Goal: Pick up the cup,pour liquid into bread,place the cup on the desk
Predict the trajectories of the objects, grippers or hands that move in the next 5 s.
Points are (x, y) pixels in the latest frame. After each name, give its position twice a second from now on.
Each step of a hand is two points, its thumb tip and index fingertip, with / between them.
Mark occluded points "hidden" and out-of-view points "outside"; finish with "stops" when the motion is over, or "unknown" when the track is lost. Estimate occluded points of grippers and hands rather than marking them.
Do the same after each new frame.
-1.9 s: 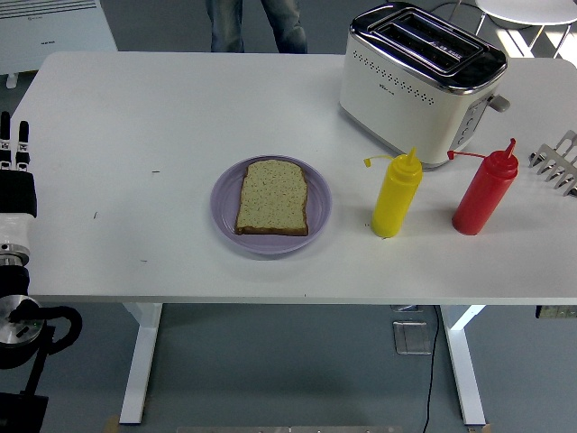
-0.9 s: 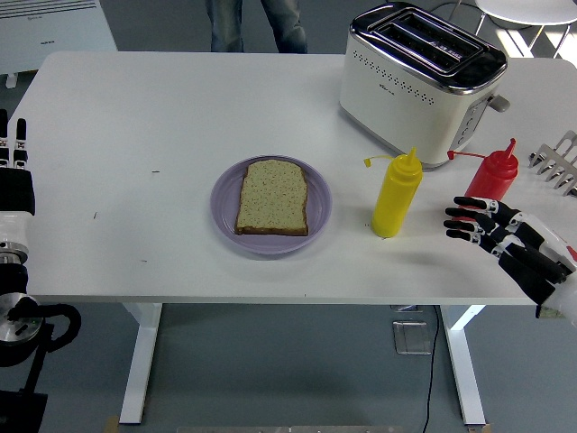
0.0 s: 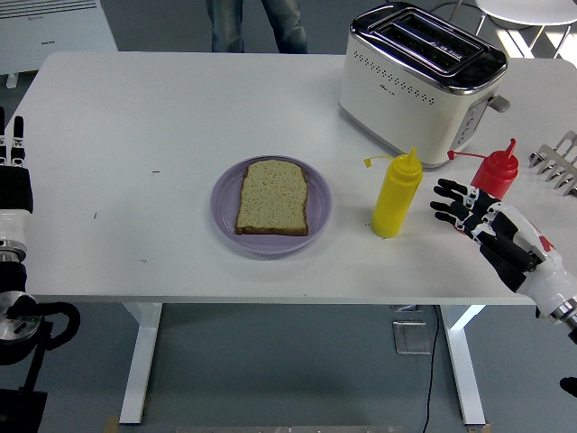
right robot hand: (452, 204)/(438, 181) (436, 195)/(426, 168) (443, 193)/(435, 167) (445, 193)/(438, 166) (447, 188)/(442, 160) (435, 189)/(434, 158) (432, 193)/(438, 158) (430, 200)/(443, 162) (420, 207)/(439, 165) (409, 206)/(432, 164) (402, 199)/(426, 159)

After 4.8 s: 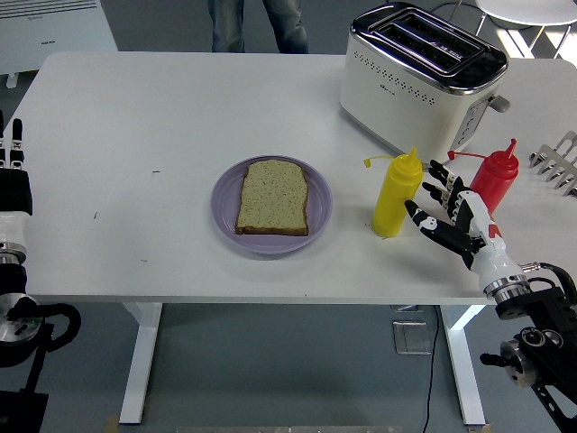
yellow squeeze bottle: (397, 195) (396, 193) (394, 193) (395, 194) (395, 195) (395, 195) (404, 192) (412, 189) (388, 179) (337, 165) (308, 137)
right robot hand: (407, 202)/(431, 161) (396, 197)/(420, 156) (389, 198)/(413, 156) (381, 195)/(405, 155) (373, 190)/(393, 153) (371, 187)/(384, 160) (382, 182)/(387, 168) (389, 175)/(391, 166) (362, 167)/(360, 159) (313, 172)/(308, 150) (296, 159)/(293, 106)

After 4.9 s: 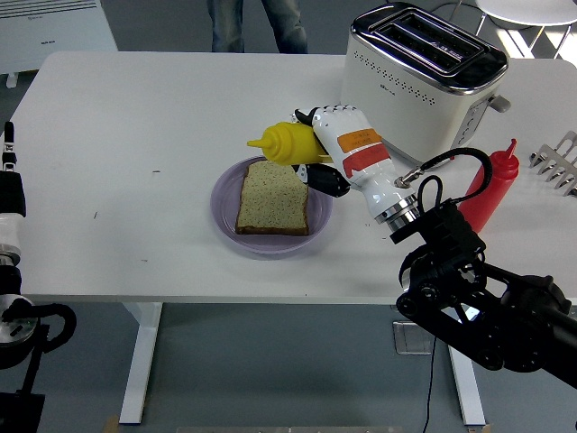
yellow squeeze bottle: (308, 144) (307, 106) (347, 65) (333, 96) (325, 118) (332, 81) (317, 106) (305, 65) (335, 38) (332, 98) (345, 134)
right robot hand: (295, 167)/(295, 113) (300, 128)/(284, 79) (337, 87)/(324, 34) (326, 117)/(305, 73) (318, 139)/(294, 102) (325, 102)/(302, 60) (312, 126)/(286, 87) (290, 93)/(288, 23) (298, 41)/(290, 31) (298, 98)/(291, 85) (313, 129)/(307, 117)

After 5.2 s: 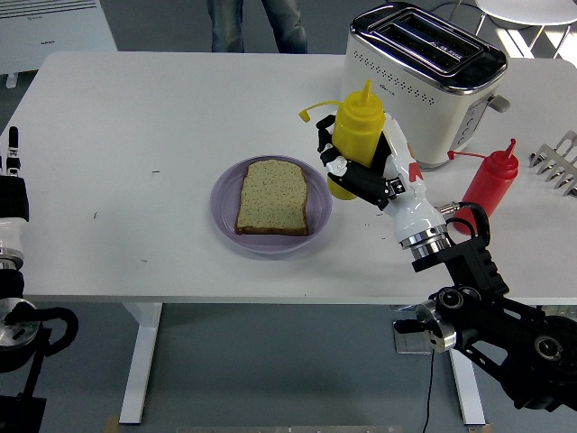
yellow squeeze bottle: (355, 143) (361, 159) (368, 168) (373, 175) (377, 180) (383, 185) (385, 186) (389, 189) (389, 192) (390, 196) (391, 197)
right robot hand: (323, 135)/(318, 124) (331, 150)/(326, 139) (339, 155)/(335, 147) (346, 163)/(343, 154) (351, 167)/(349, 159) (358, 172)/(356, 164) (362, 173)/(360, 164) (367, 174)/(365, 166) (365, 180)/(365, 166) (362, 188)/(369, 164) (362, 191)/(381, 155)

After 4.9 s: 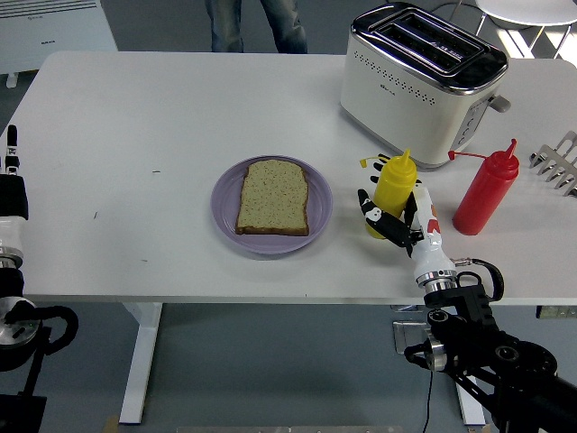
right robot hand: (361, 191)/(379, 156) (367, 192)/(393, 152) (375, 196)/(406, 152) (384, 196)/(418, 149) (394, 188)/(432, 136) (440, 166)/(476, 114) (496, 140)/(524, 95) outside outside outside outside

